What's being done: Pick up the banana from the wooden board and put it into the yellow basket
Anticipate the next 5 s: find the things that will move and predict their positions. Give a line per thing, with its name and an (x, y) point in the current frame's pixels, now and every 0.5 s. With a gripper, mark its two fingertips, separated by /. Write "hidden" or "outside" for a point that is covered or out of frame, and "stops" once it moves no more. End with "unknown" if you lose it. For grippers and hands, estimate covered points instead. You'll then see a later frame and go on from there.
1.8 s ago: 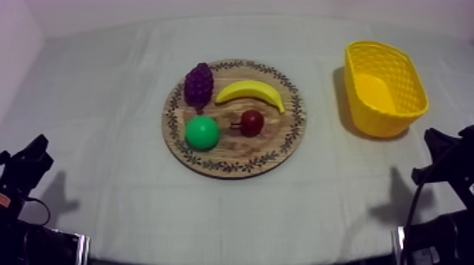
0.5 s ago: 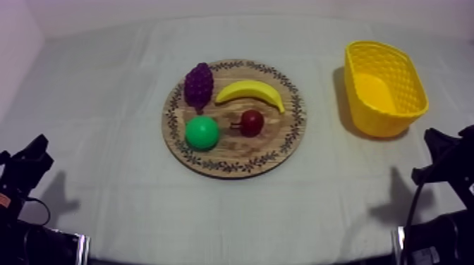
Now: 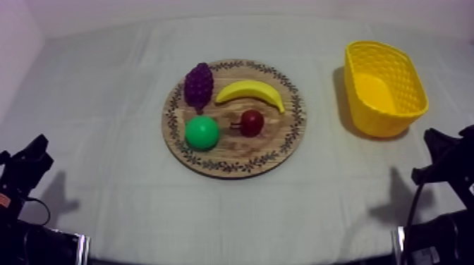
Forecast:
robot's right gripper: (427, 134)/(428, 134) (437, 87)/(437, 87) outside (273, 19)/(273, 18) (256, 44)/(257, 39) (255, 67)/(256, 59) (252, 70)/(253, 59) (249, 94)/(253, 54) (248, 98)/(254, 56) (248, 103)/(254, 65) (248, 102)/(255, 66)

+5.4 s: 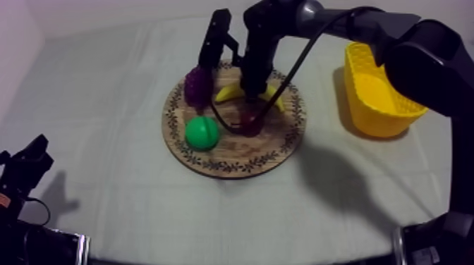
yellow banana: (250, 92) (248, 88) (246, 66) (278, 26) (348, 2) (391, 14) (394, 52) (390, 68) (386, 78) (381, 91) (382, 92)
robot's right gripper: (248, 97)/(252, 77) (248, 95)/(250, 82) (242, 68)/(246, 55) (271, 3)/outside outside (383, 5)/(394, 3) (392, 48)/(402, 46) (384, 76)/(393, 74) (378, 80)/(392, 77) (372, 79)/(385, 76) (376, 71)/(382, 70)

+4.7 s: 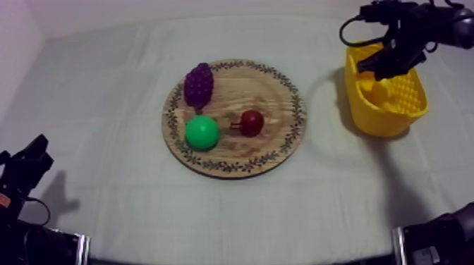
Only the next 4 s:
robot's right gripper: (372, 79)/(383, 76) (381, 65)/(383, 65) (412, 64)/(413, 64) (416, 124)/(417, 123) (425, 137)/(426, 136) (428, 136)/(428, 136) (429, 133)/(430, 133) (429, 133)/(430, 133) unknown

